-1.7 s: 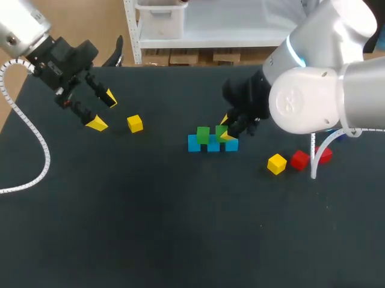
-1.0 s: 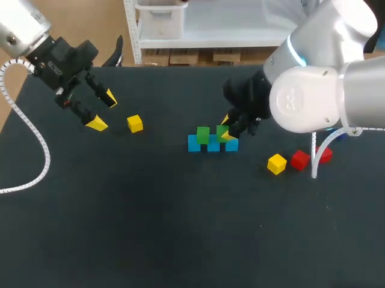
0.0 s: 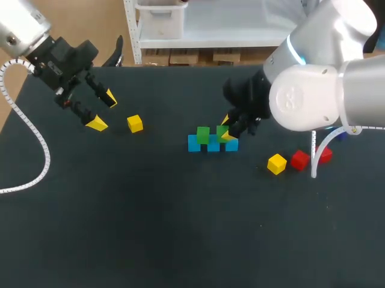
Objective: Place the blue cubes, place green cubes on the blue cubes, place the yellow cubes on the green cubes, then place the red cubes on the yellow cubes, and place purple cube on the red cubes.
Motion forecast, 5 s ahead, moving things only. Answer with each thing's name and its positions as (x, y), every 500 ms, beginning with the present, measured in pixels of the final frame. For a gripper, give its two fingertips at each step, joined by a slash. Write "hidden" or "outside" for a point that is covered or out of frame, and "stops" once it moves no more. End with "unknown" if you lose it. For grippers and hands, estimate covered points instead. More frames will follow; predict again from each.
robot's right gripper: (226, 137)/(226, 128) (226, 137)/(226, 128) (226, 137)/(225, 128) (226, 140)/(226, 125) (231, 137)/(234, 111) (257, 142)/(256, 114) (286, 146)/(268, 117) (289, 162)/(268, 134) (293, 167)/(269, 141) (291, 170)/(267, 147) (285, 167)/(272, 155)

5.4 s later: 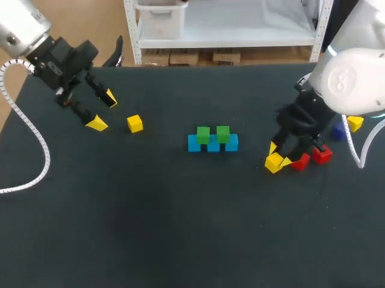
yellow cube: (274, 163) (272, 146) (271, 143) (266, 138) (247, 125) (226, 119) (215, 121) (214, 124) stops
robot's right gripper: (281, 164)/(273, 156) (278, 150)/(274, 140) (274, 145)/(274, 135) (275, 145)/(275, 135) (253, 129)/(251, 119) (231, 123)/(230, 113) (219, 125)/(219, 114) (218, 128)/(219, 118) stops

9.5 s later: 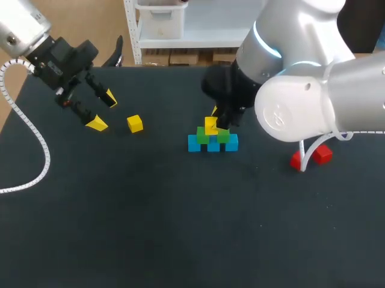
robot's right gripper: (216, 128)/(216, 117) (217, 129)/(217, 117) (219, 128)/(219, 118) (219, 134)/(219, 112) (235, 131)/(232, 104) (270, 122)/(261, 101) (302, 124)/(285, 96) (328, 124)/(310, 97) (352, 123)/(330, 97) (359, 120)/(332, 100) (364, 126)/(338, 106)

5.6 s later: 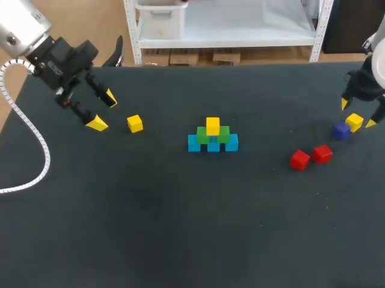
yellow cube: (354, 122) (354, 122) (354, 122) (353, 121) (346, 112) (330, 97) (317, 91) (297, 96) (280, 101) (271, 104) (259, 108)
robot's right gripper: (367, 125)/(345, 108) (364, 124)/(346, 111) (359, 126)/(345, 117) (358, 124)/(348, 117) (354, 116)/(348, 108) (333, 99)/(332, 90) (319, 96)/(318, 87) (304, 102)/(301, 93) (285, 105)/(283, 96) (275, 108)/(274, 99) (263, 113)/(262, 103)

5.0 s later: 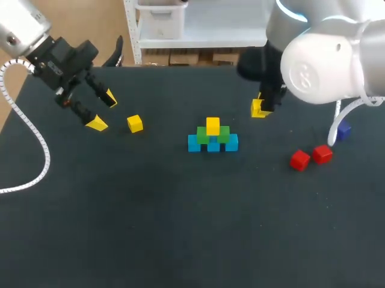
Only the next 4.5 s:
yellow cube: (259, 108) (248, 116) (238, 120) (235, 123) (232, 124) (230, 125) (229, 125) stops
robot's right gripper: (263, 113)/(262, 103) (253, 121)/(253, 111) (243, 125)/(242, 115) (239, 127)/(238, 118) (236, 128)/(235, 119) (234, 129)/(233, 120) stops

